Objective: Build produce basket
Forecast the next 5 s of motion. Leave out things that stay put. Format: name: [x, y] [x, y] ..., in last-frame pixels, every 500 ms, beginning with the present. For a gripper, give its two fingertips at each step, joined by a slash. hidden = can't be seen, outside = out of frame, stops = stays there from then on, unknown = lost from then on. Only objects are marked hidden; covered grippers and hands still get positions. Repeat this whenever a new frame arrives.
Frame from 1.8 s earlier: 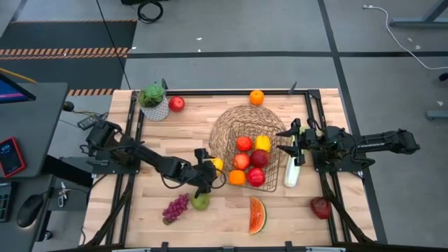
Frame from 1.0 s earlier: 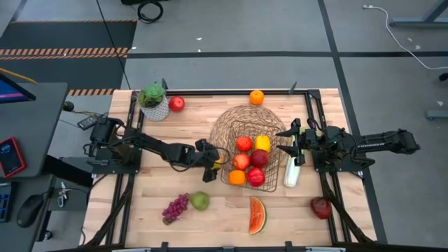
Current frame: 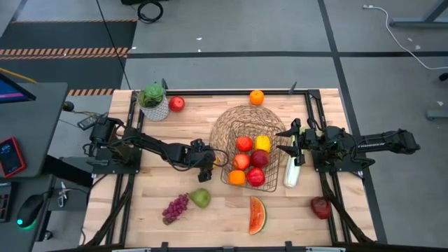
yellow lemon: [209, 161] [206, 160] [204, 157] [214, 149] [237, 147] [247, 149] [247, 150] [247, 149] [246, 149] [248, 147] [252, 143]
robot's left gripper: [208, 152]/[213, 169] [206, 154]/[210, 169] [203, 152]/[206, 167] [213, 138]/[215, 155] [239, 135]/[240, 153] [250, 140]/[249, 157] [252, 144]/[243, 155] [254, 151]/[241, 149] [253, 155]/[241, 146] [255, 159]/[243, 157] [261, 153]/[249, 167]

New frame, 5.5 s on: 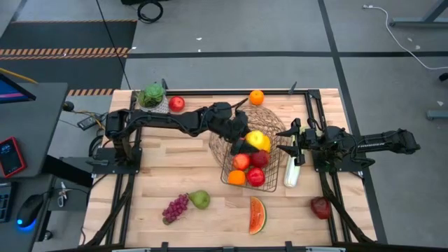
yellow lemon: [255, 140] [255, 141] [255, 141] [253, 138] [249, 141] [250, 150] [251, 153] [250, 152] stops
robot's left gripper: [259, 140]/[258, 151] [256, 146]/[262, 147] [257, 145]/[261, 147] [260, 137]/[256, 154] [252, 133]/[252, 151] [251, 142]/[250, 158] [253, 142]/[253, 159] [251, 144]/[249, 160] [255, 142]/[252, 159] [256, 144]/[252, 162] [261, 143]/[257, 162]

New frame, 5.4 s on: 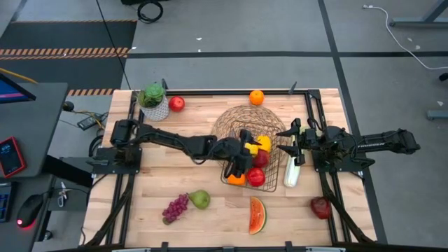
red pomegranate: [176, 104] [176, 104] [176, 104] [176, 104] [176, 104] [176, 104] [176, 104] [176, 104] [176, 104] [182, 110] [192, 131]
robot's left gripper: [261, 146]/[256, 164] [247, 146]/[244, 165] [217, 137]/[218, 156] [200, 118]/[203, 136] [185, 99]/[188, 115] [180, 96]/[181, 111] [178, 96]/[179, 111] [178, 98]/[178, 113] [178, 99]/[178, 112] [181, 99]/[182, 113] [190, 125]/[195, 137]

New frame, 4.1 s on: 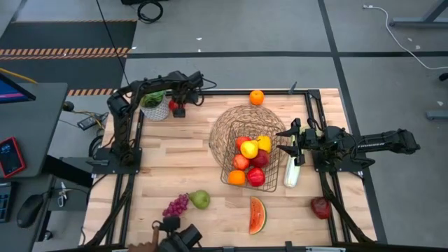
red pomegranate: [176, 104] [184, 111] [194, 137] [190, 158] [191, 155] [207, 155] [205, 159] [210, 155] [216, 157] stops
robot's left gripper: [178, 99]/[178, 113] [183, 101]/[185, 115] [193, 130]/[196, 143] [191, 150]/[192, 165] [192, 144]/[192, 162] [208, 146]/[207, 164] [206, 150]/[206, 168] [209, 145]/[211, 163] [219, 150]/[217, 169] [220, 150]/[216, 165] [219, 157]/[211, 161]

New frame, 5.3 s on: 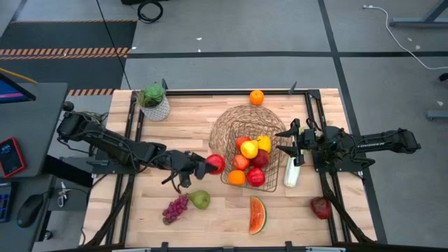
red pomegranate: [215, 165] [213, 175] [217, 167] [220, 158] [222, 154] [220, 154] [219, 155] [218, 155] [218, 151] [233, 156] [239, 160]
robot's left gripper: [218, 168]/[210, 162] [215, 182]/[210, 170] [219, 170]/[211, 171] [223, 155]/[218, 174] [223, 144]/[223, 159] [218, 150]/[222, 157] [217, 150]/[222, 158] [216, 149]/[220, 160] [217, 143]/[218, 160] [232, 145]/[231, 164] [249, 156]/[243, 173]

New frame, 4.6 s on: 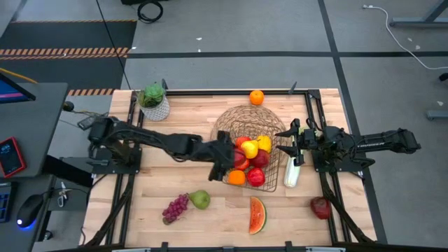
red pomegranate: [237, 157] [239, 161] [241, 164] [244, 167] [248, 167] [251, 166] stops
robot's left gripper: [237, 148]/[235, 166] [249, 157]/[242, 174] [247, 159]/[238, 173] [248, 159]/[238, 173] [251, 159]/[243, 175] [254, 158]/[246, 175] [254, 158]/[246, 176] [254, 160]/[246, 178] [252, 158]/[247, 178] stops

